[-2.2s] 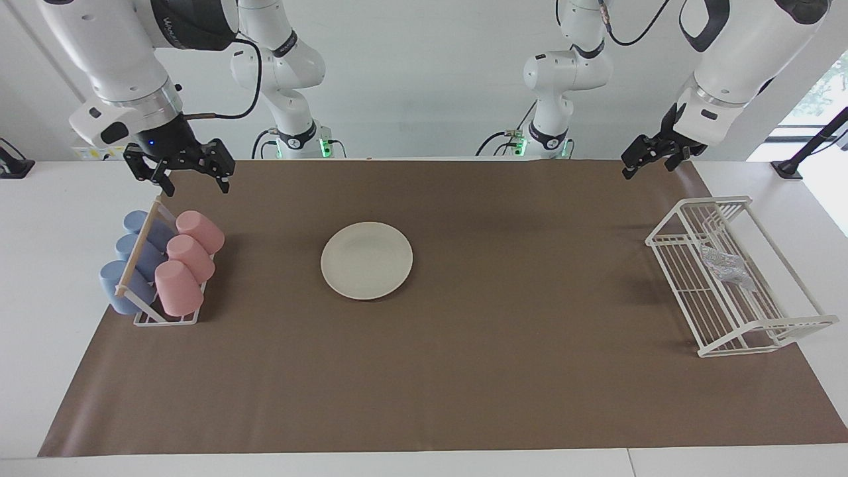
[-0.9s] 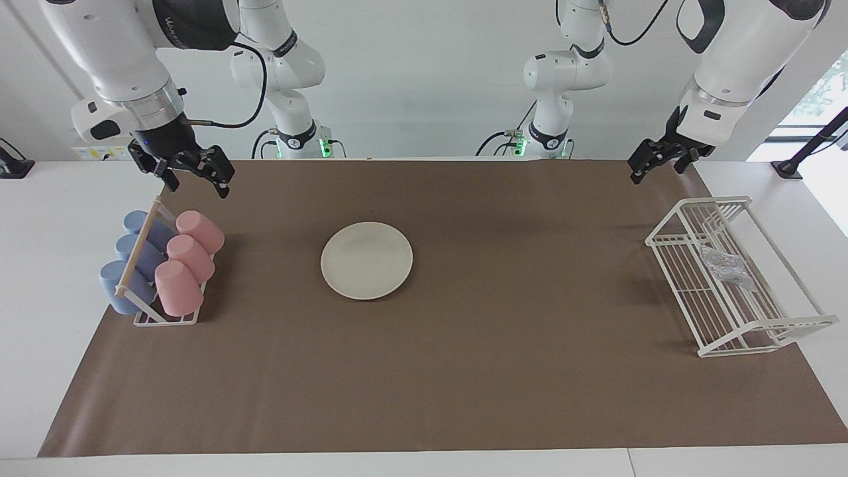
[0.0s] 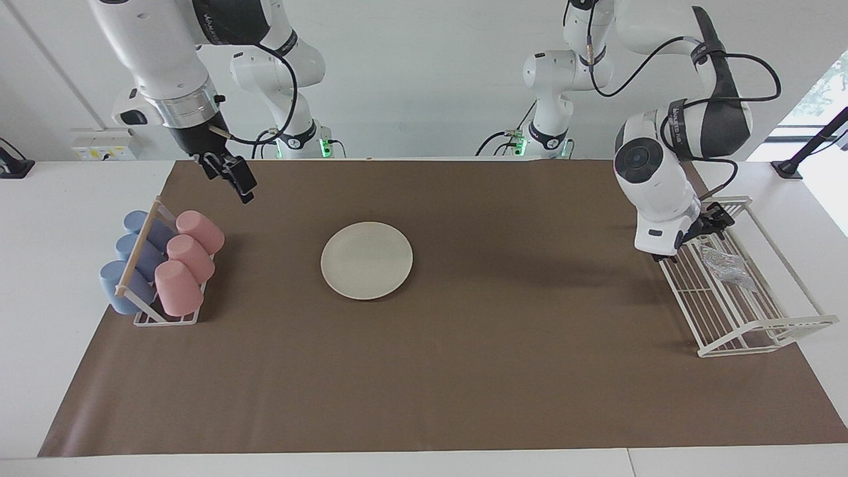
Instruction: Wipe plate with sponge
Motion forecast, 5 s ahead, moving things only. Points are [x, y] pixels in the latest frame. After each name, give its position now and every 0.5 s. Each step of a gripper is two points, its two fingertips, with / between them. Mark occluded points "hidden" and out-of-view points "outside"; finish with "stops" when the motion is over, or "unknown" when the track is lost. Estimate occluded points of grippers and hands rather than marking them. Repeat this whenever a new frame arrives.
silver mesh sponge: [727, 268] [727, 268] [728, 268] [733, 269] [722, 271] [665, 256] [591, 222] [529, 196] [490, 190] [469, 187] [458, 186]
robot's left gripper: [678, 258]/[721, 236] [696, 270]/[738, 247] [700, 270]/[738, 250] [718, 265]/[722, 263] [711, 265]/[713, 264] [657, 246]/[658, 245] [595, 216]/[597, 215] [537, 187]/[538, 188] [502, 181]/[502, 181] [479, 180]/[480, 182] [470, 176]/[470, 177]
robot's right gripper: [216, 178]/[248, 200] [266, 166]/[288, 193] [270, 166]/[290, 194] [305, 167]/[320, 195] [336, 174]/[348, 203] [362, 183]/[373, 213] [395, 183]/[403, 214] [409, 187]/[415, 219] [427, 175]/[438, 205] [433, 169]/[445, 198] [432, 184]/[443, 212]

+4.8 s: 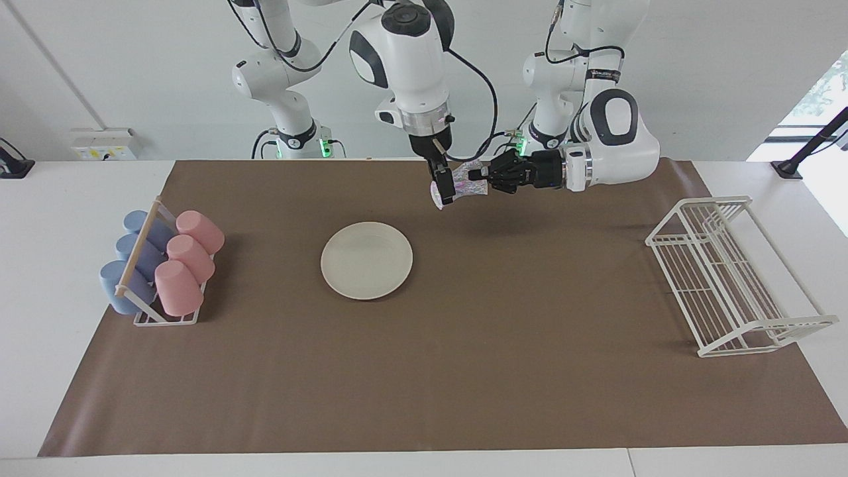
silver mesh sponge: [458, 186] [457, 186] [457, 184] [457, 184] [456, 185] [451, 190] [422, 220] [388, 243] [381, 249] [358, 260] [378, 253]
robot's left gripper: [471, 177]/[471, 178] [470, 177]/[470, 178] [470, 177]/[470, 178] [470, 177]/[470, 179] [470, 177]/[470, 178] [470, 175]/[471, 181] [477, 165]/[478, 189] [484, 175]/[491, 197] [509, 190]/[524, 206] [524, 197]/[544, 209] [526, 199]/[547, 211]
robot's right gripper: [435, 176]/[447, 204] [434, 179]/[445, 207] [441, 170]/[454, 197] [444, 170]/[456, 196] [451, 184]/[455, 193] [451, 188]/[453, 191] [418, 221]/[420, 224] [376, 248]/[378, 251] [378, 252]/[379, 255] [346, 264]/[348, 267] [370, 256]/[372, 259]

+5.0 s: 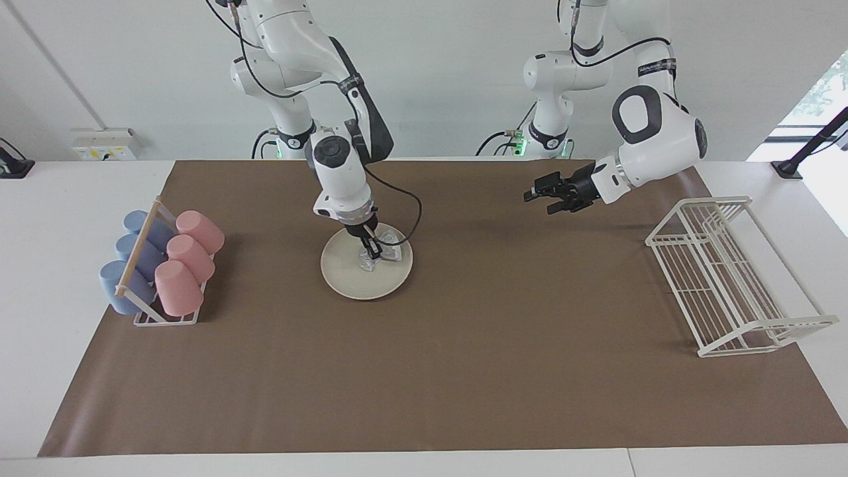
silver mesh sponge: [380, 252] [372, 256] [353, 264] [388, 247] [401, 246] [423, 218] [449, 193] [452, 193] [453, 192] [453, 193] [459, 196]
robot's left gripper: [526, 199]/[548, 211] [526, 199]/[548, 211] [527, 201]/[548, 212] [527, 202]/[548, 211] [527, 203]/[548, 210] [527, 205]/[547, 210] [511, 193]/[524, 205] [484, 176]/[492, 198] [464, 178]/[471, 195] [464, 188]/[465, 189] [467, 189]/[467, 190]
robot's right gripper: [373, 255]/[374, 258] [366, 259]/[368, 261] [346, 267]/[348, 269] [383, 251]/[384, 254] [393, 250]/[394, 253] [418, 222]/[419, 225] [450, 192]/[451, 195] [448, 194]/[449, 197] [448, 194]/[449, 197] [448, 195]/[449, 198] [442, 189]/[448, 203]

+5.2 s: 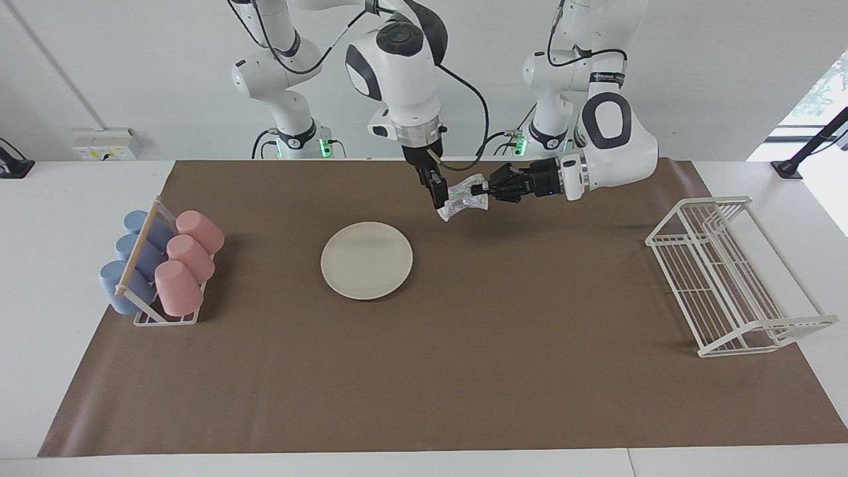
silver mesh sponge: [462, 197] [496, 212] [542, 223] [587, 231] [643, 232] [714, 232] [749, 251] [741, 273] [735, 278] stops
robot's left gripper: [473, 192]/[473, 193] [505, 207]/[506, 207] [553, 218]/[554, 218] [590, 225]/[591, 225] [638, 217]/[640, 216] [711, 219]/[713, 218] [744, 245]/[746, 244] [729, 270]/[731, 269] [724, 275]/[726, 273] [709, 284]/[739, 268] [682, 282]/[723, 258]
robot's right gripper: [428, 186]/[440, 207] [351, 178]/[383, 195] [290, 181]/[330, 188] [237, 187]/[280, 187] [202, 187]/[247, 188] [191, 196]/[238, 197] [183, 197]/[231, 197] stops

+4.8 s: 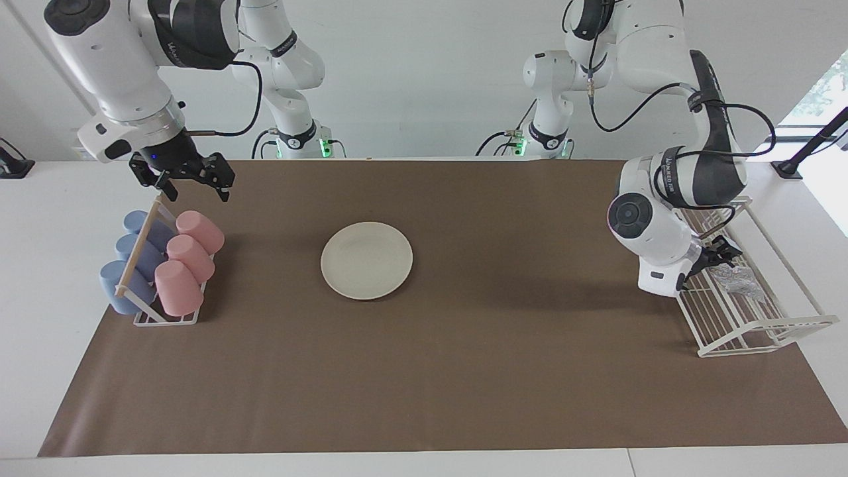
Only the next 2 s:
robot's left gripper: [688, 285]/[730, 263] [677, 268]/[716, 243] [664, 223]/[701, 206] [637, 180]/[675, 171] [622, 188]/[660, 180]

